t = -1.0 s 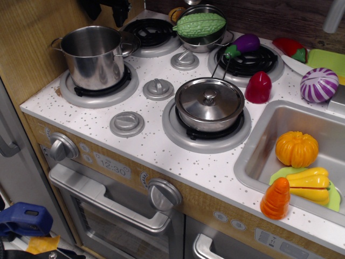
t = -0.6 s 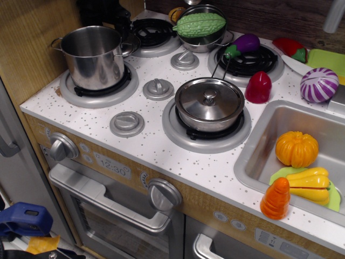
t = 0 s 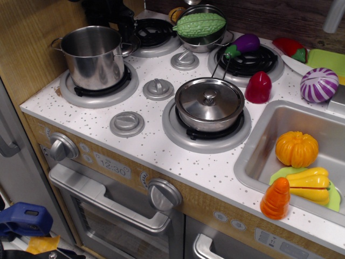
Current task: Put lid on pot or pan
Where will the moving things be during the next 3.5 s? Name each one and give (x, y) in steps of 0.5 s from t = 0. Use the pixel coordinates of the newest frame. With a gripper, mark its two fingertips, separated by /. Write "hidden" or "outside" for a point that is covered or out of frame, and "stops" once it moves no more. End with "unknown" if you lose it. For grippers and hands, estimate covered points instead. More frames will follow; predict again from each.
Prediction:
round steel pot lid: (116, 44) (116, 44) (116, 44) (115, 18) (111, 0) (110, 2) (106, 11) (96, 26)
black robot gripper: (102, 39)/(125, 44) (106, 39)/(122, 43) (111, 40)/(120, 42) (111, 17)/(120, 19) outside outside (100, 7)/(111, 9) (90, 22)/(101, 24)

